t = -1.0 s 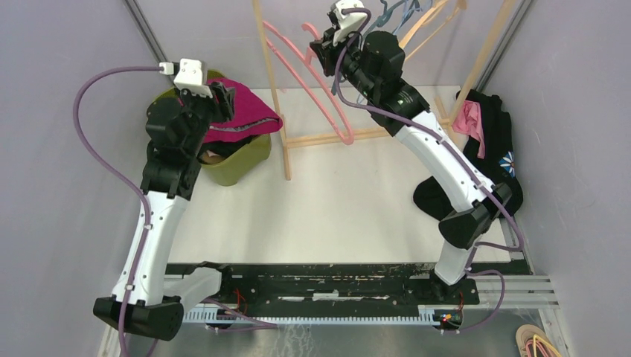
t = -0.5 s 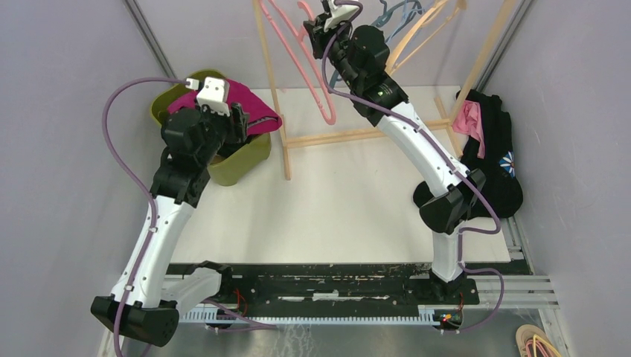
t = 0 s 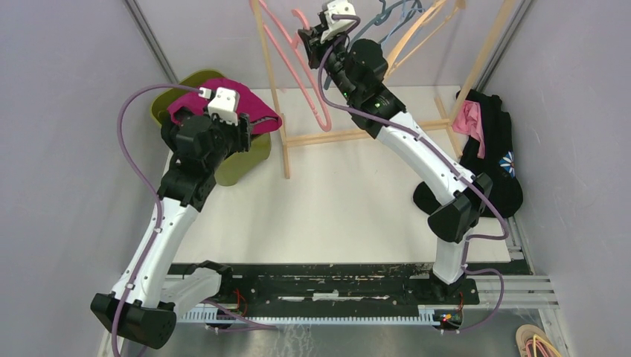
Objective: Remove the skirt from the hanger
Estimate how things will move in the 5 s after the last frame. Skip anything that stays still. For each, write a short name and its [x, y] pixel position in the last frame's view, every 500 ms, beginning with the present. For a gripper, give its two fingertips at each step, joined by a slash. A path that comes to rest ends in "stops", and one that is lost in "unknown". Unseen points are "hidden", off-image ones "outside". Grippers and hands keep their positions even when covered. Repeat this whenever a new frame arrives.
pink plastic hanger: [299, 62] [300, 59] [299, 46] [300, 44] [300, 45] [304, 39] [304, 32] [305, 33] [310, 29] [320, 30] [326, 38]
light blue wire hanger: [387, 31] [387, 31] [386, 29] [385, 29] [385, 29] [385, 27] [385, 24] [385, 22] [386, 22] [392, 30] [401, 36]
robot's left gripper: [233, 120]/[252, 125] [238, 122]/[257, 127] [234, 124]/[253, 130] [233, 127]/[252, 132] [234, 131]/[253, 136] [234, 132]/[253, 138] [231, 132]/[251, 137] [231, 132]/[250, 138] [227, 134]/[247, 140] [228, 135]/[249, 140] [227, 134]/[253, 142]
robot's right gripper: [301, 29]/[301, 29] [303, 19]/[303, 19] [297, 12]/[297, 12] [298, 12]/[298, 12] [300, 12]/[300, 12] outside outside outside outside [305, 6]/[327, 4] outside

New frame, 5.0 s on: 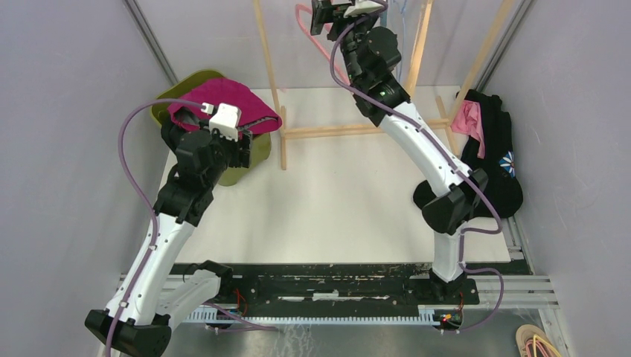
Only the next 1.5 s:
pink plastic hanger: [326, 38] [325, 24] [324, 38] [328, 39]
wooden hanger: [419, 43] [433, 47] [441, 44] [442, 40]
robot's left gripper: [227, 134]/[252, 141] [228, 141]/[257, 146] [227, 148]/[257, 151] [230, 147]/[260, 148]
robot's right gripper: outside [307, 44]/[343, 29] [331, 122]/[360, 104] [336, 147]/[363, 128]

